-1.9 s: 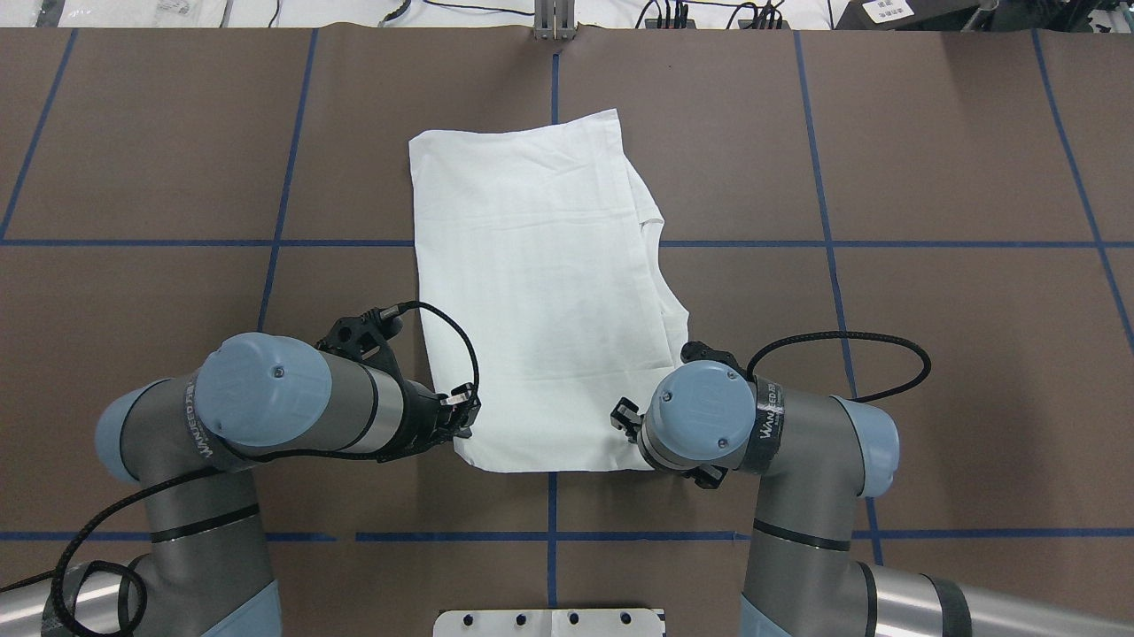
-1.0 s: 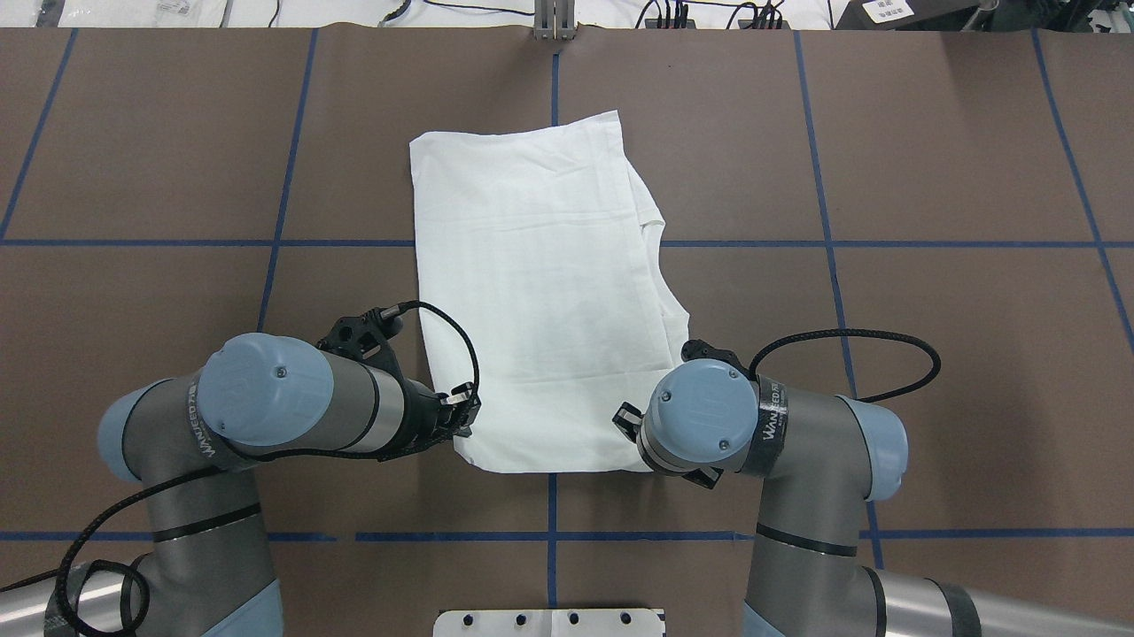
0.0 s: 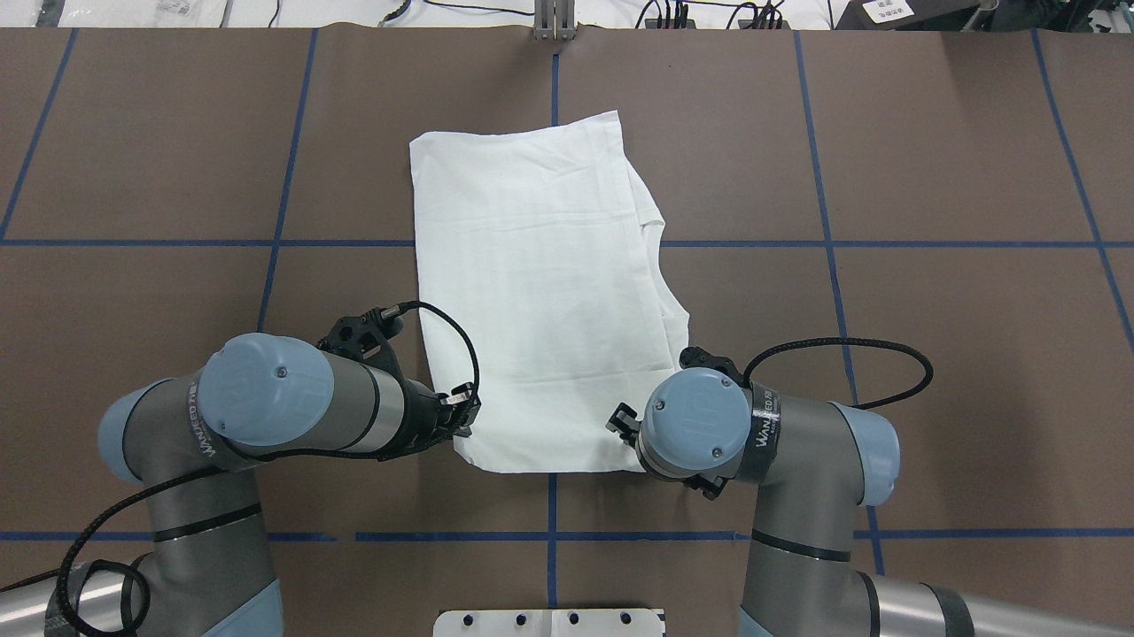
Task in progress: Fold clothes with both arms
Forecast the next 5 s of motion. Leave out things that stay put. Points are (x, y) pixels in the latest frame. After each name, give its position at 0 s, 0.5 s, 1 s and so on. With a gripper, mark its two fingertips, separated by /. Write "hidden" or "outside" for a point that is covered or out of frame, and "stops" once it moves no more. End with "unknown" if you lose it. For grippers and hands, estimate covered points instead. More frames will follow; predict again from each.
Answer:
white garment: (544, 296) (544, 296) (544, 296) (544, 296) (545, 296) (549, 300) (554, 304) (555, 308) (563, 327) (568, 332) (573, 338)
robot's left gripper: (463, 430)/(466, 428) (462, 429)/(466, 427) (462, 429)/(466, 427) (461, 429)/(465, 427) (461, 428)/(465, 426) (461, 428)/(465, 426) (462, 428)/(465, 426) (465, 429)/(469, 427) (470, 443)/(474, 441) (471, 513)/(476, 511) (463, 511)/(468, 509)
robot's right gripper: (633, 439)/(687, 477) (630, 441)/(681, 477) (627, 442)/(676, 476) (629, 444)/(674, 475) (627, 444)/(668, 473) (634, 450)/(657, 467) (642, 458)/(647, 461) (644, 455)/(648, 458) (656, 473)/(661, 476) (659, 540)/(665, 543) (661, 509)/(667, 513)

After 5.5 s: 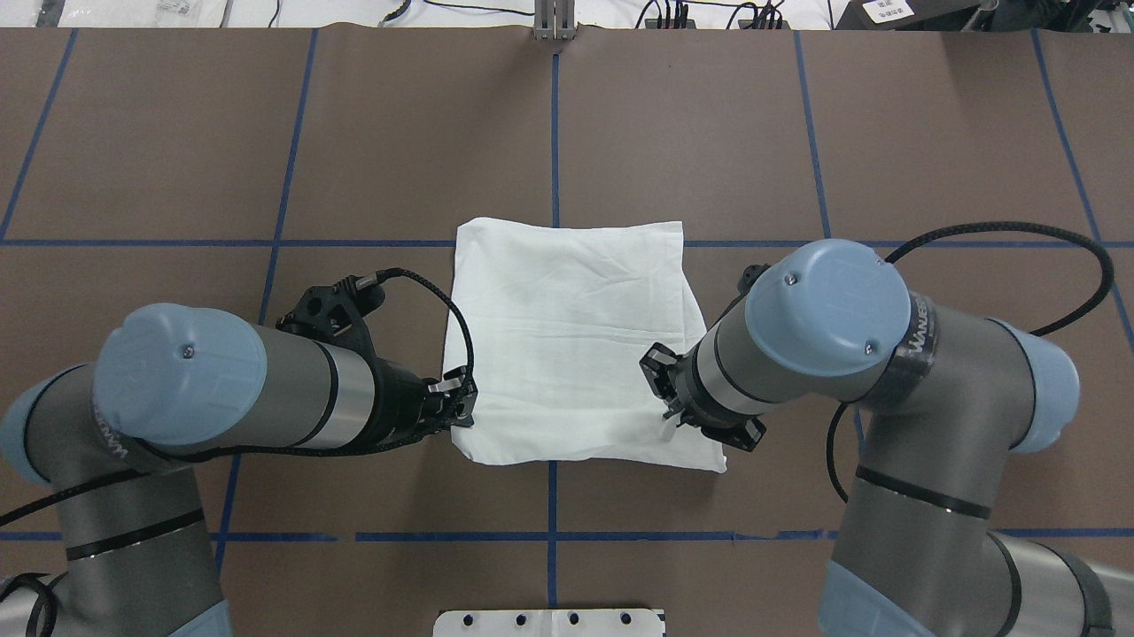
white garment: (578, 343) (581, 329) (573, 320) (566, 313) (562, 306) stops
robot's left gripper: (464, 422)/(469, 420) (478, 350)/(482, 348) (474, 295)/(478, 292) (466, 256)/(469, 253) (465, 247)/(468, 244) (467, 245)/(471, 242) (404, 229)/(448, 189) (345, 213)/(397, 176) (184, 163)/(245, 143) outside/(43, 132) outside
robot's right gripper: (671, 416)/(676, 420) (669, 325)/(674, 328) (648, 274)/(652, 277) (645, 267)/(649, 271) (638, 265)/(641, 268) (624, 253)/(639, 267) (625, 210)/(676, 258) (655, 176)/(715, 215) (849, 130)/(920, 139) (1064, 164)/outside outside

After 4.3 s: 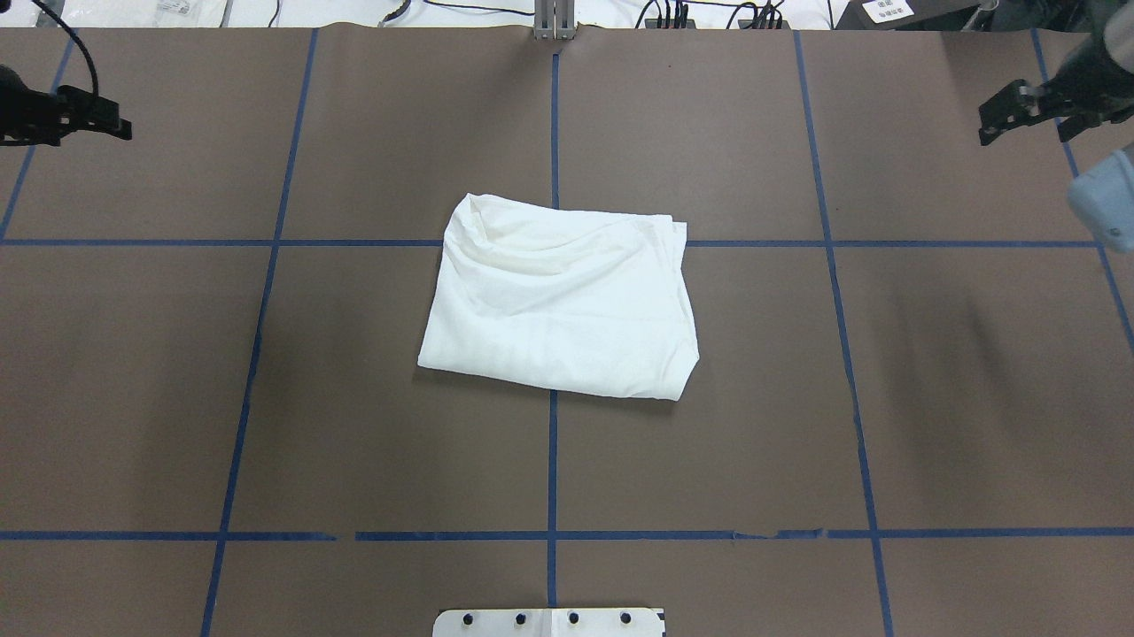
robot's left gripper: (63, 138)/(129, 133) outside outside outside outside outside outside outside outside outside outside
robot's right gripper: (986, 140)/(1059, 136) outside outside outside outside outside outside outside stops

